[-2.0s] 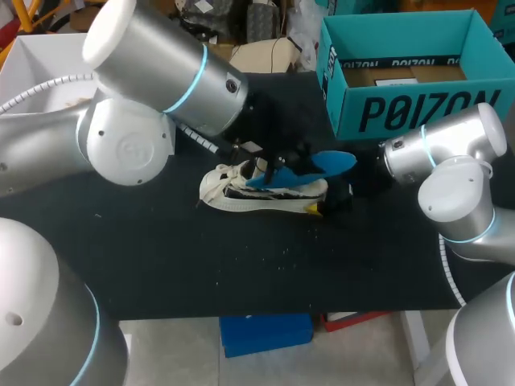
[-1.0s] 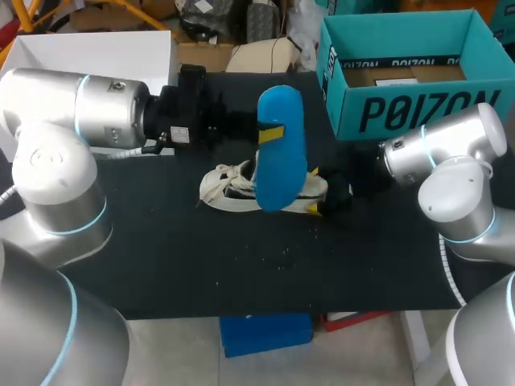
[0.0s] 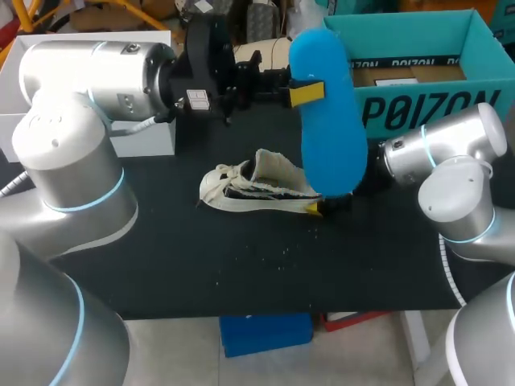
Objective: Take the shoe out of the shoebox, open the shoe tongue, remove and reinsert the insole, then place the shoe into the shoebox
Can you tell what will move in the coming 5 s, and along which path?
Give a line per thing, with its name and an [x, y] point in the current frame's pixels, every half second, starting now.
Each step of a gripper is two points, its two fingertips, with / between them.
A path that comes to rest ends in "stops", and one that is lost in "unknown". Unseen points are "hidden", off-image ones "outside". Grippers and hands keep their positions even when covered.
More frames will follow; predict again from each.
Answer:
blue and white insole: [329, 115] [334, 119] [338, 122] stops
robot's left gripper: [323, 86]/[322, 89] [337, 90]/[336, 93] [332, 93]/[331, 97] stops
robot's right gripper: [305, 209]/[306, 184] [305, 209]/[306, 184] [305, 209]/[306, 184] [318, 209]/[321, 181] [319, 194]/[323, 167] [312, 191]/[314, 163] [301, 199]/[303, 171] [298, 205]/[300, 177] [292, 202]/[293, 174] [298, 202]/[299, 172] [304, 204]/[306, 174]

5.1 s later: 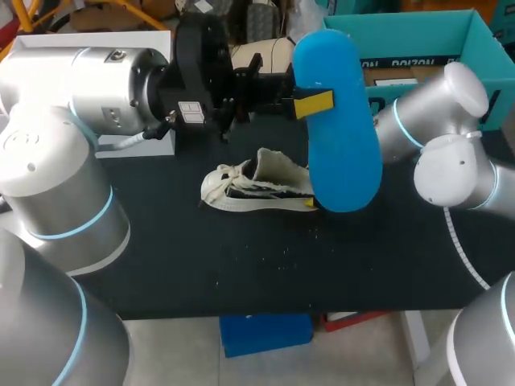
white and black sneaker: [265, 185] [265, 185] [265, 185] [265, 185] [265, 185] [265, 185] [265, 185] [265, 185] [268, 179] [276, 164] [285, 149]
robot's right gripper: [305, 205]/[307, 174] [307, 210]/[310, 180] [310, 213]/[312, 184] [321, 192]/[320, 163] [303, 180]/[301, 155] [286, 174]/[284, 157] [280, 181]/[280, 166] [278, 176]/[278, 175] [279, 176]/[279, 175] [301, 140]/[302, 140] [303, 143]/[304, 142]

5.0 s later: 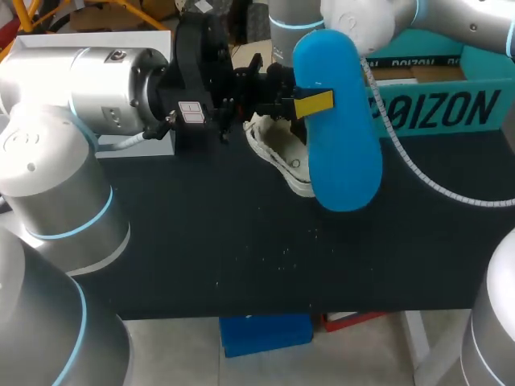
white and black sneaker: [285, 149] [282, 159] [281, 169] [281, 173] stops
robot's right gripper: [303, 143]/[304, 142] [297, 156]/[298, 156] [290, 170]/[291, 170] [282, 169]/[307, 170] [289, 147]/[324, 157] [294, 147]/[325, 162] [299, 131]/[324, 152] [313, 119]/[331, 146] [317, 106]/[329, 137] [318, 98]/[322, 132] [317, 103]/[318, 136]

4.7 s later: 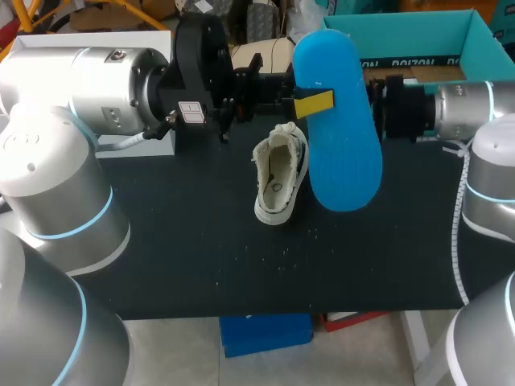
blue and white insole: [338, 122] [338, 118] [321, 143] [320, 159] [322, 183] [323, 207] [330, 213] [307, 208] [286, 192] [278, 168] [282, 153]
robot's left gripper: [332, 93]/[331, 97] [333, 95]/[332, 99] [321, 131]/[320, 136] [319, 141]/[317, 145] [325, 181]/[324, 185] [322, 214]/[321, 218] [327, 226]/[326, 230] [303, 239]/[303, 241] [284, 227]/[284, 228] [276, 188]/[276, 190] [286, 168]/[285, 169]

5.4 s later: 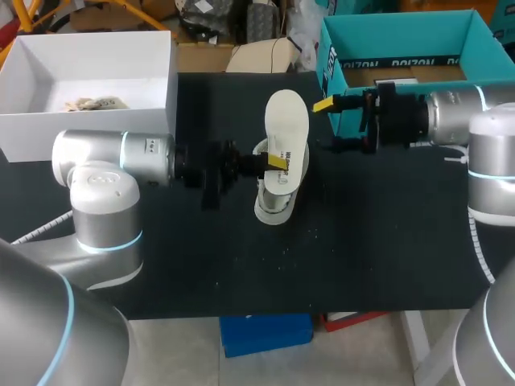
robot's left gripper: [286, 167]/[286, 169] [286, 167]/[286, 169] [286, 167]/[286, 169] [281, 160]/[273, 173] [282, 154]/[255, 177] [298, 148]/[260, 168] [297, 153]/[251, 168] [297, 155]/[251, 165] [306, 139]/[260, 144] [309, 111]/[264, 115] [308, 85]/[265, 89]
robot's right gripper: [313, 110]/[315, 141] [296, 122]/[297, 142] [289, 136]/[289, 137] stops

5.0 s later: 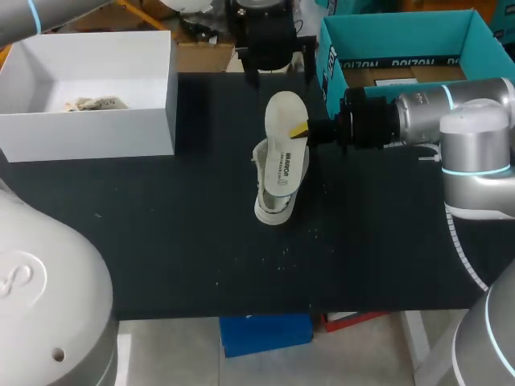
robot's left gripper: [308, 85]/[265, 89] [312, 84]/[270, 87] [314, 111]/[269, 113] [312, 154]/[265, 156] [318, 164]/[271, 169] [288, 151]/[246, 167] [271, 149]/[239, 175] [261, 147]/[246, 177] [249, 141]/[254, 168] [252, 128]/[257, 154] [267, 141]/[267, 153]

